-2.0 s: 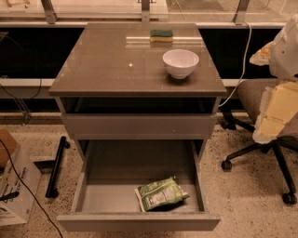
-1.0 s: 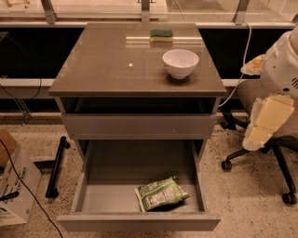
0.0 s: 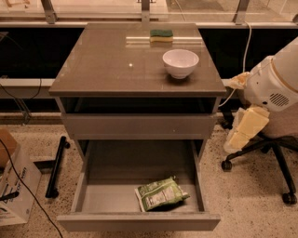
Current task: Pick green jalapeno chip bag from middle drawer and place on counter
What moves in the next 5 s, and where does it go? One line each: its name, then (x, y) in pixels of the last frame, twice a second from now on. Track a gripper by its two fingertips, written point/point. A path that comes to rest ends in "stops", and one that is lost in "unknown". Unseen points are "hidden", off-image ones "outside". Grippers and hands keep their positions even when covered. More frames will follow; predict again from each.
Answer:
robot gripper with yellow fingers: (229, 149)/(228, 84) (213, 158)/(214, 99) (197, 167)/(200, 113) (184, 174)/(190, 125) (179, 175)/(187, 129) (174, 177)/(183, 133) (171, 180)/(184, 140) (169, 184)/(184, 149) (165, 185)/(180, 152) (163, 188)/(177, 160) (162, 190)/(177, 167)

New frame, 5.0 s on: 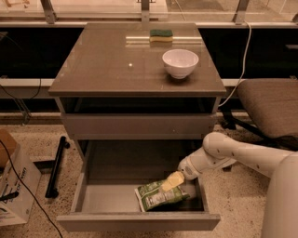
green jalapeno chip bag: (161, 194) (161, 194) (161, 194) (153, 196) (152, 196) (153, 185) (155, 174) (161, 152) (168, 135) (168, 133) (165, 126)
robot gripper with yellow fingers: (162, 190)/(177, 167) (160, 193)/(175, 172) (159, 197)/(173, 177) (162, 194)/(167, 185) (164, 191)/(166, 186) (166, 180)/(167, 176) (167, 170)/(168, 166) (174, 142)/(175, 139) (185, 119)/(185, 115) (184, 117)/(185, 113) (183, 111)/(183, 106)

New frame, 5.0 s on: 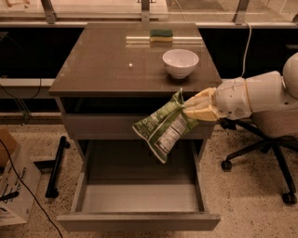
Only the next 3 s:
green jalapeno chip bag: (165, 126) (146, 102) (135, 84) (127, 70) (119, 56) (116, 52) (120, 54)
robot gripper with yellow fingers: (183, 111)/(183, 106) (164, 87)/(165, 82) (152, 69)/(153, 65) (142, 54)/(143, 50) (133, 40)/(134, 35) (126, 36)/(127, 33) (123, 38)/(126, 31)

